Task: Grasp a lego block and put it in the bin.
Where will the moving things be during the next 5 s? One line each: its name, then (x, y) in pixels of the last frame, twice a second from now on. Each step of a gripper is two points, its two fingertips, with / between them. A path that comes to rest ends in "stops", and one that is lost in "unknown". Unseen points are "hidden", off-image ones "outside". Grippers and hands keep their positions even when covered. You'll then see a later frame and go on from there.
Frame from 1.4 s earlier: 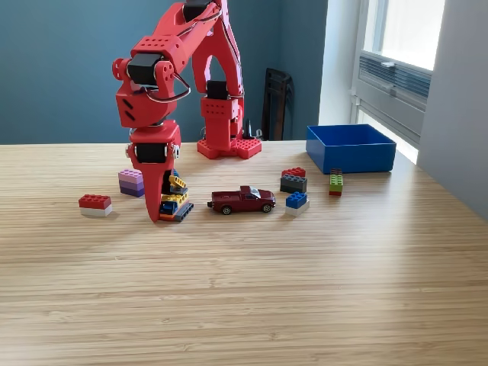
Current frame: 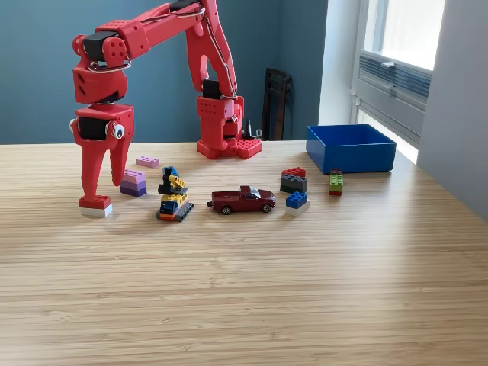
red and white lego block: (95, 205) (95, 205) (97, 205) (107, 201) (183, 162) (268, 130) (326, 120) (329, 113) (328, 136) (327, 149) (327, 149)
gripper: (116, 190)/(95, 202) (115, 202)/(95, 213) (108, 208)/(98, 214) (120, 206)/(115, 209) (154, 151)/(151, 153) (273, 136)/(275, 137) (324, 125)/(330, 126) (325, 117)/(330, 117) (324, 117)/(347, 118) (330, 120)/(356, 123) (283, 140)/(291, 143)

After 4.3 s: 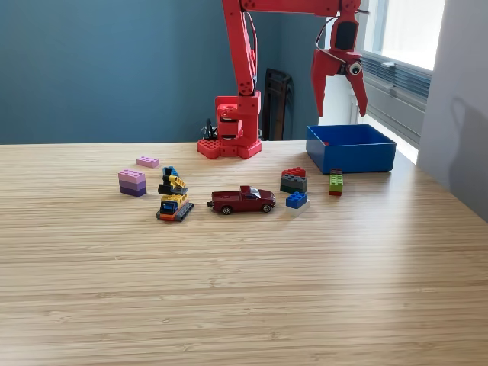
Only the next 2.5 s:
gripper: (325, 118)/(356, 121) (310, 135)/(322, 137) (250, 151)/(254, 155) (232, 166)/(233, 168) (227, 166)/(229, 170) (217, 166)/(217, 170)

